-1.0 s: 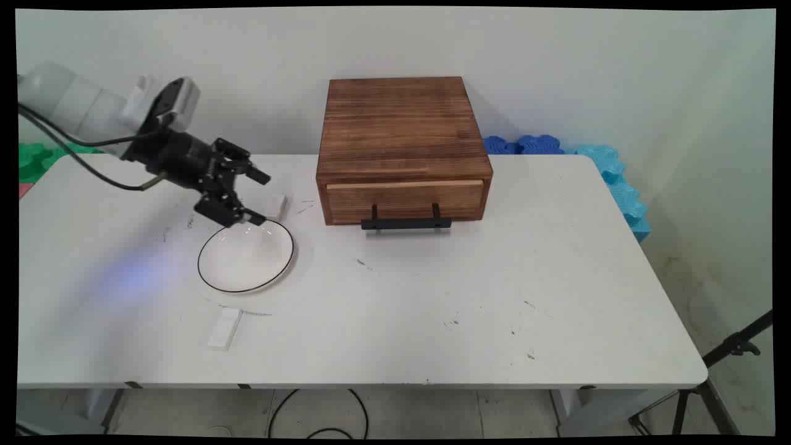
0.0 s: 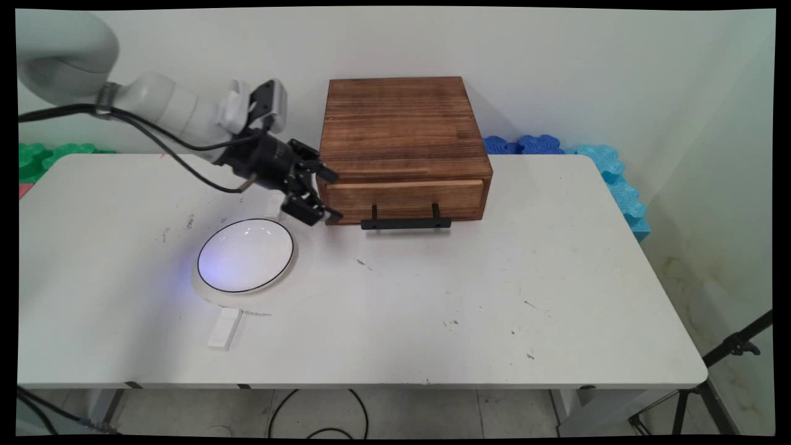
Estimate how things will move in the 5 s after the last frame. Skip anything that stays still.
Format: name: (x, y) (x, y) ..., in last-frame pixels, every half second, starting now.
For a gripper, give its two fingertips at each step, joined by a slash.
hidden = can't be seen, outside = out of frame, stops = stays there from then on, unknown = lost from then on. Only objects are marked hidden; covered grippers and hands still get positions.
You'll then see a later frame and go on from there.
wooden drawer with black handle: (402, 166) (402, 166) (402, 166) (402, 166) (402, 166) (402, 166) (402, 168) (403, 173) (404, 183) (405, 195) (407, 205)
metal fork: hidden hidden hidden hidden hidden hidden hidden hidden (403, 197) (406, 212) (408, 224)
black robot gripper: (336, 178)/(340, 218) (356, 184)/(361, 224) (375, 189)/(382, 230) (388, 197)/(395, 238) (395, 205)/(403, 246) (401, 212)/(410, 253) (403, 219)/(412, 261) (404, 229)/(414, 272) (400, 246)/(410, 292) (400, 263)/(408, 311) (399, 278)/(406, 329)

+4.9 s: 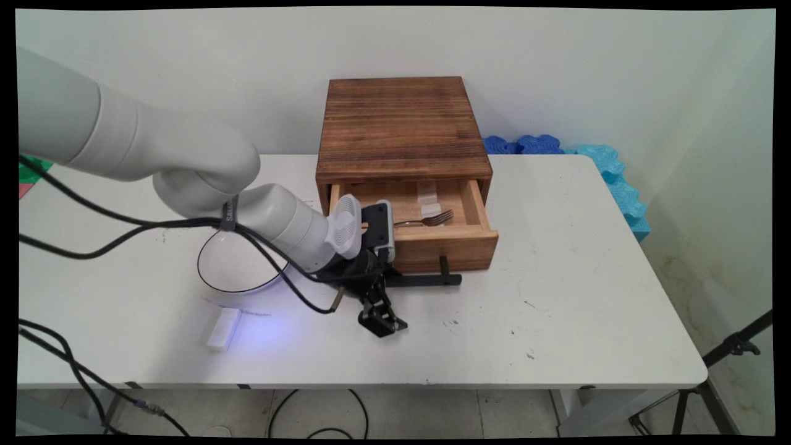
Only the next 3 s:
wooden drawer with black handle: (407, 204) (408, 215) (409, 225) (410, 234) (411, 244) (412, 254) (413, 260)
metal fork: (408, 222) (409, 235) (410, 248) (411, 259) (412, 269) (413, 279) (414, 286)
metal table knife: hidden (399, 187) (400, 198) (401, 206) (403, 214) (404, 222) (404, 226)
black robot gripper: (399, 276)/(407, 326) (399, 290)/(404, 345) (399, 308)/(403, 365) (400, 323)/(403, 383) (400, 338)/(401, 400) (400, 352)/(399, 417) (399, 360)/(397, 426)

